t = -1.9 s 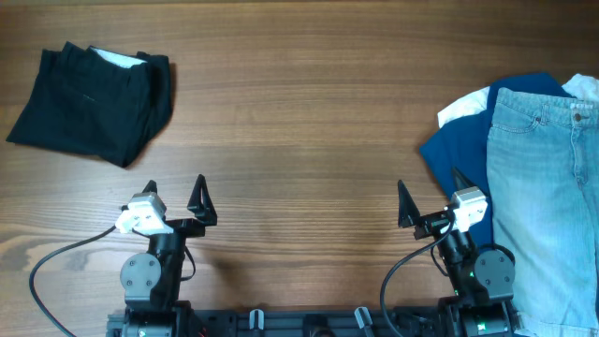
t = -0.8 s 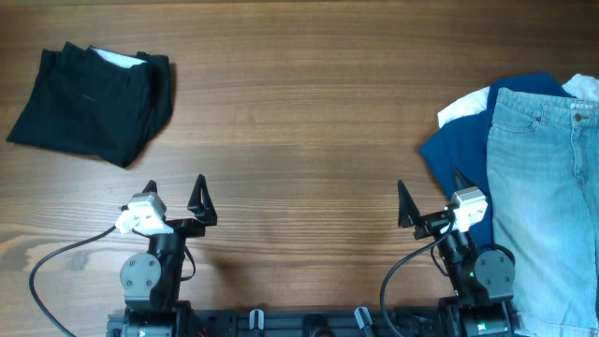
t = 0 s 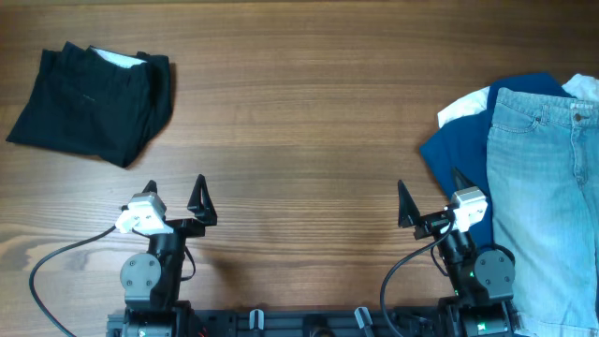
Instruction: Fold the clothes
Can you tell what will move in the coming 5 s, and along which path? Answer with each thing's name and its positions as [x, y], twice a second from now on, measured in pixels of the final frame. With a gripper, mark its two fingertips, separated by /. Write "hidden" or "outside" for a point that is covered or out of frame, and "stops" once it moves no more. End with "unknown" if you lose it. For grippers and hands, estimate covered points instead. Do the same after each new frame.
robot's left gripper: [153, 182]/[199, 176] [153, 182]/[199, 176] [153, 182]/[199, 176] [153, 182]/[199, 176] [154, 180]/[200, 176] [137, 124]/[191, 122] [156, 92]/[205, 80] [159, 101]/[207, 88] stops
robot's right gripper: [400, 177]/[446, 164] [400, 177]/[446, 164] [400, 177]/[446, 164] [400, 177]/[446, 164] [398, 178]/[443, 163] [409, 164]/[451, 143] [459, 75]/[488, 94] [497, 105]/[501, 110] [502, 86]/[524, 101] [502, 105]/[502, 106] [500, 94]/[517, 107]

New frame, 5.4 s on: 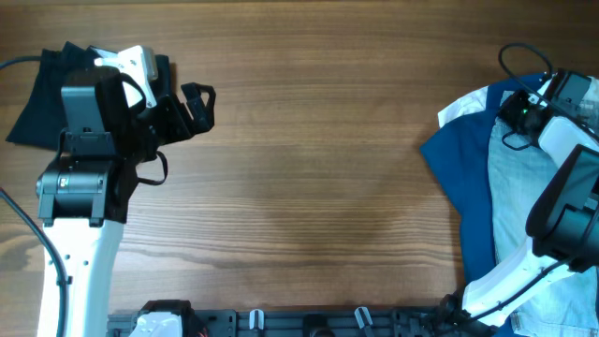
light blue denim shorts: [567, 211] [437, 186] [318, 163] [309, 158] [294, 151] [272, 142] stops
robot's left gripper: [164, 103]/[212, 91] [117, 84]/[174, 73] [162, 83]/[214, 75] [227, 97]/[245, 94] [176, 94]/[176, 94] [152, 75]/[178, 62] [130, 162]/[177, 138] [165, 230]/[175, 219] [173, 221]/[173, 221] stops
robot's right gripper: [510, 104]/[510, 105] [439, 27]/[440, 27] [375, 71]/[409, 73] [414, 103]/[447, 115] [404, 111]/[432, 123] [384, 140]/[410, 148] [408, 122]/[419, 126] [394, 183]/[416, 194] [374, 211]/[389, 222] [387, 207]/[402, 220] [388, 209]/[396, 213]

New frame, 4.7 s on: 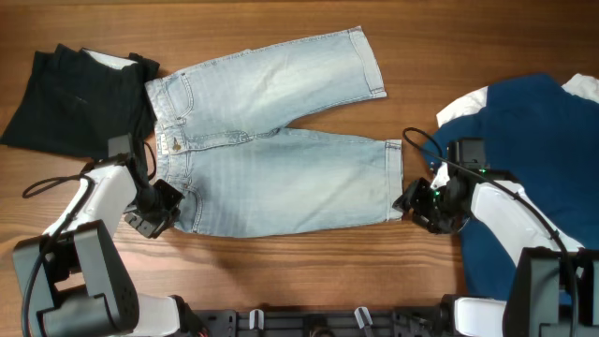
light blue denim shorts: [271, 141] [271, 143] [270, 146] [268, 151] [274, 155] [278, 153] [279, 144] [280, 134] [278, 130] [274, 129] [271, 129]
robot's left gripper: [173, 221]/[173, 221] [173, 221]/[173, 221] [169, 222]/[169, 222] [163, 218]/[164, 217] [163, 220]/[164, 220] [159, 210]/[159, 209] [160, 149]/[160, 149] [158, 150]/[158, 150] [158, 152]/[158, 151] [149, 150]/[157, 142] [144, 168]/[160, 154]
robot's right gripper: [395, 203]/[411, 215] [391, 216]/[391, 216] [436, 163]/[436, 164] [386, 220]/[405, 233] [394, 218]/[394, 218] [432, 113]/[432, 113] [396, 90]/[396, 90] [396, 107]/[397, 108] [401, 96]/[402, 96] [357, 54]/[374, 68] [350, 58]/[350, 58]

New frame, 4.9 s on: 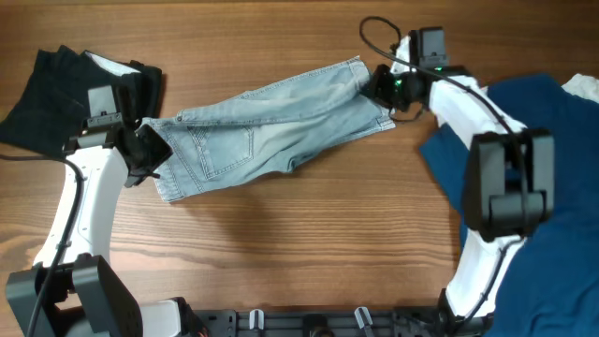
light blue denim shorts: [271, 129] [271, 129] [271, 129] [271, 128] [271, 127] [277, 132] [285, 138] [287, 138] [293, 130] [293, 131] [293, 134]
robot's left gripper: [144, 166]/[160, 152] [143, 181]/[166, 164] [142, 181]/[166, 163] [142, 183]/[167, 164] [140, 188]/[170, 167] [140, 189]/[170, 168] [147, 183]/[172, 165] [156, 187]/[185, 166] [157, 187]/[186, 165] [160, 152]/[185, 138] [182, 154]/[183, 154]
robot's right gripper: [362, 85]/[364, 86] [370, 91]/[373, 93] [317, 52]/[317, 53] [282, 81]/[282, 81] [376, 91]/[395, 95] [376, 121]/[377, 122] [406, 70]/[427, 74] [374, 79]/[383, 80] [404, 65]/[414, 73] [393, 106]/[407, 115] [397, 118]/[410, 125]

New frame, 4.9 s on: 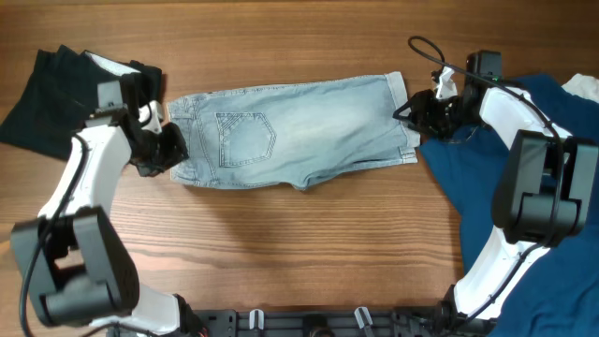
light blue denim shorts: [294, 132] [290, 144] [289, 147] [285, 147] [282, 147] [265, 145] [276, 143] [332, 143] [333, 146] [339, 144] [343, 143]
robot's left gripper: [185, 156]/[185, 156] [188, 199]/[194, 196] [149, 176]/[171, 160] [172, 180]/[173, 179] [152, 184]/[174, 166] [173, 186]/[173, 186] [234, 82]/[235, 82] [349, 132]/[350, 131] [347, 117]/[347, 117] [368, 130]/[393, 130] [275, 130]/[289, 127]
robot's right gripper: [395, 112]/[408, 121] [406, 128]/[416, 134] [402, 119]/[421, 130] [399, 115]/[421, 120] [393, 119]/[414, 125] [401, 110]/[424, 118] [401, 110]/[424, 119] [401, 110]/[426, 119] [400, 131]/[401, 132] [390, 128]/[407, 136] [397, 118]/[403, 120]

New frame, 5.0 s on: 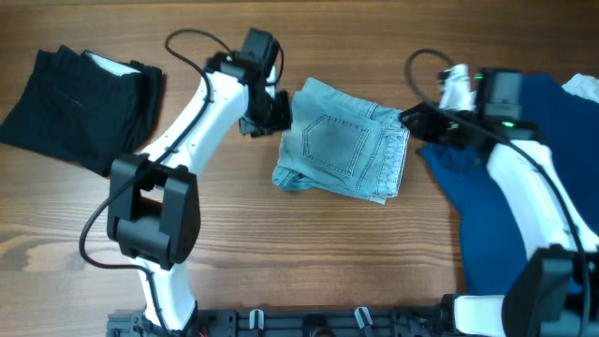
light blue denim shorts: [343, 143] [340, 144] [338, 145] [303, 130] [101, 65] [84, 90] [90, 100] [93, 107] stops
folded black garment: [87, 108] [87, 108] [87, 108] [87, 108] [79, 110] stops
robot's left gripper: [275, 130]/[289, 127] [241, 149]/[276, 142] [273, 140]/[307, 131] [312, 148]/[313, 148] [91, 43]/[92, 42] [27, 116]/[45, 86] [62, 113]/[62, 113] [61, 128]/[71, 117] [116, 140]/[181, 129] stops
robot's right gripper: [397, 118]/[403, 120] [389, 145]/[393, 147] [366, 162]/[371, 163] [366, 166]/[372, 168] [379, 126]/[385, 126] [380, 125]/[386, 126] [381, 124]/[387, 125] [386, 106]/[393, 107] [430, 132]/[481, 118] [441, 128]/[492, 129] [410, 173]/[459, 162]

